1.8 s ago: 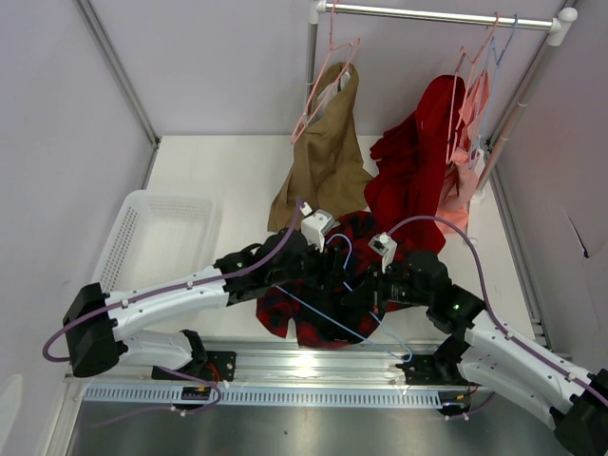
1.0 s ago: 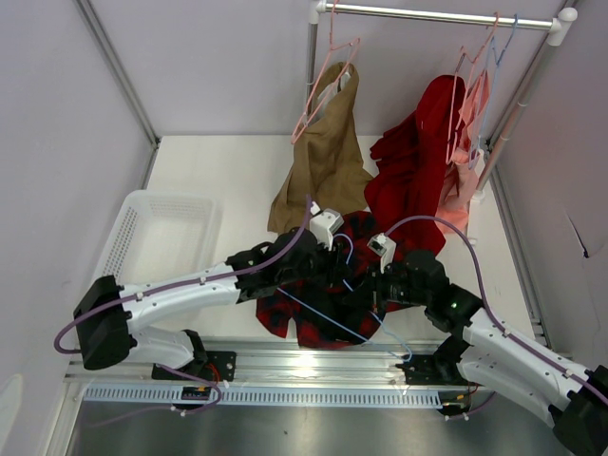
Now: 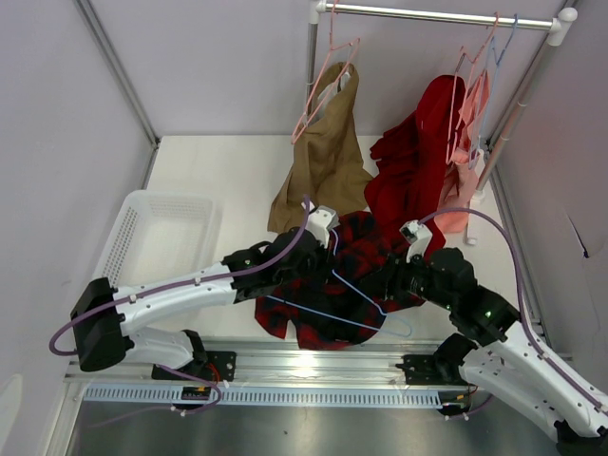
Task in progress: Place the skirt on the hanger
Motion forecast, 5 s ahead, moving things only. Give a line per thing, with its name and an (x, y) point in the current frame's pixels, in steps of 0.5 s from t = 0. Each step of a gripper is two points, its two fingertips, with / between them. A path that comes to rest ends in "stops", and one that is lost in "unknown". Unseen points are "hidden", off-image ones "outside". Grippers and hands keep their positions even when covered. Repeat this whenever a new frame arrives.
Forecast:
light blue wire hanger: (335, 295) (334, 295) (334, 296) (334, 296) (333, 296) (333, 297) (332, 296) (331, 292) (326, 287) (322, 286) (319, 285)
robot's left gripper: (337, 262)/(337, 262) (335, 262)/(335, 262) (336, 263)/(336, 263) (337, 264)/(337, 264) (337, 264)/(337, 264) (336, 265)/(336, 265) (337, 265)/(337, 265) (335, 263)/(335, 263) (326, 254)/(326, 254) (321, 253)/(321, 253) (318, 252)/(318, 252)
robot's right gripper: (362, 280)/(372, 276) (366, 285)/(371, 284) (362, 289)/(369, 287) (356, 286)/(363, 284) (355, 285)/(364, 282) (354, 286)/(362, 283) (357, 287)/(362, 285) (367, 281)/(367, 281) (378, 275)/(378, 275) (377, 283)/(379, 283) (374, 282)/(378, 283)

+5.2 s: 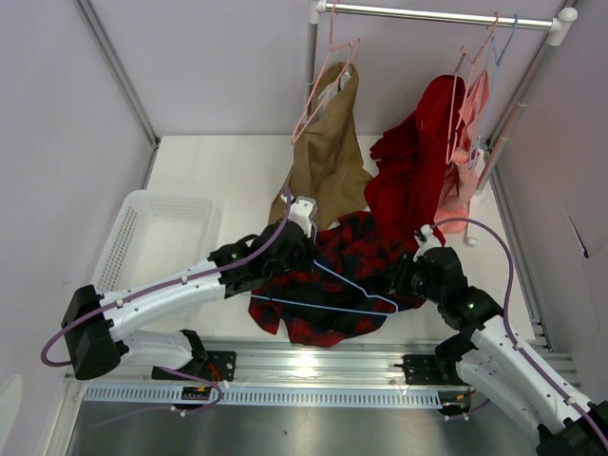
light blue wire hanger: (317, 284) (313, 281) (308, 277) (305, 272) (304, 272) (305, 272) (305, 272) (304, 272) (304, 272) (304, 271) (309, 270)
robot's left gripper: (317, 252)/(317, 252) (312, 250)/(312, 250) (304, 242)/(304, 242) (299, 238)/(299, 238) (298, 237)/(298, 237) (299, 239)/(299, 239) (299, 239)/(299, 239) (297, 238)/(297, 238) (296, 238)/(296, 238) (296, 238)/(296, 238) (301, 236)/(301, 236)
robot's right gripper: (375, 280)/(380, 282) (380, 281)/(380, 281) (382, 283)/(382, 283) (385, 284)/(385, 284) (387, 282)/(387, 282) (388, 282)/(388, 282) (387, 284)/(387, 284) (386, 286)/(386, 286) (384, 283)/(384, 283) (379, 288)/(379, 288) (379, 289)/(379, 289)

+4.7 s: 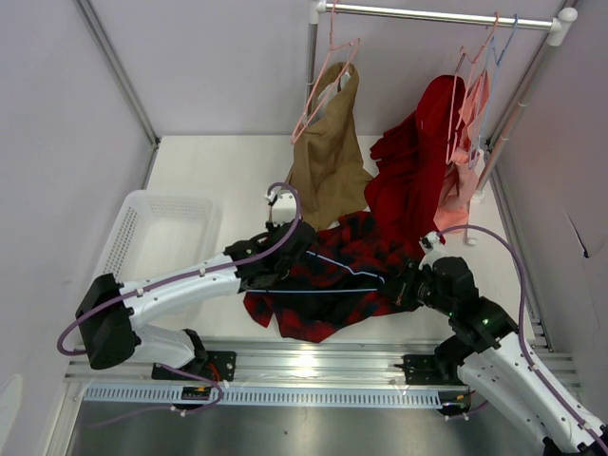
light blue wire hanger: (305, 271) (312, 268) (318, 263) (322, 258) (326, 253) (328, 248) (328, 240) (333, 247) (334, 248) (338, 251) (356, 240)
robot's left gripper: (298, 236)/(298, 236) (306, 237)/(306, 237) (314, 227)/(314, 227) (320, 224)/(320, 224) (323, 218)/(323, 218) (324, 214)/(324, 214) (328, 202)/(328, 202) (332, 208)/(332, 208) (335, 209)/(335, 209) (337, 210)/(337, 210) (328, 187)/(352, 196)
robot's right gripper: (379, 289)/(379, 289) (378, 289)/(378, 289) (376, 278)/(376, 278) (373, 271)/(373, 271) (372, 267)/(372, 267) (380, 268)/(383, 268) (377, 248)/(390, 242) (335, 236)/(349, 224) (326, 240)/(332, 233) (329, 236)/(329, 236) (346, 229)/(346, 229)

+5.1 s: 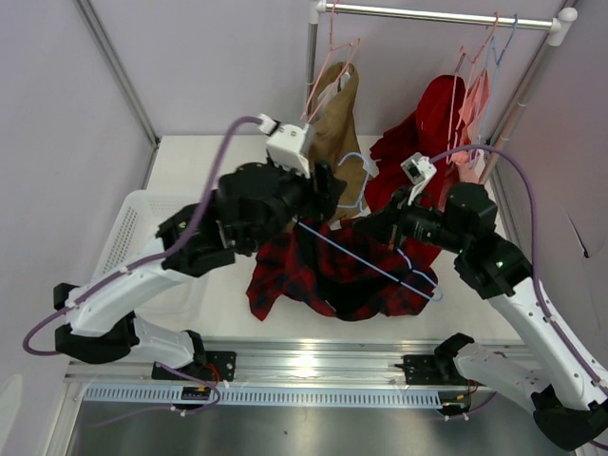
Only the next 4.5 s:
red and black plaid skirt: (340, 270) (355, 252) (380, 216) (390, 186) (387, 168) (394, 163) (390, 168) (389, 170) stops
light blue wire hanger: (362, 237) (396, 186) (411, 132) (419, 98) (424, 72) (434, 67) (415, 76) (413, 82) (414, 89) (409, 88)
robot's left gripper: (320, 173)/(345, 182) (264, 141)/(288, 147) (265, 145)/(290, 151) (264, 147)/(288, 153) (269, 156)/(292, 163) (277, 167)/(301, 175) (280, 169)/(303, 177) (280, 170)/(305, 179) (281, 172)/(308, 182) (275, 174)/(304, 185)
robot's right gripper: (356, 222)/(356, 222) (389, 171)/(389, 171) (413, 110)/(413, 110) (414, 84)/(414, 84) (427, 52)/(427, 52) (429, 52)/(429, 52) (415, 62)/(415, 62) (411, 72)/(411, 72) (405, 86)/(430, 97) (423, 102)/(453, 114)

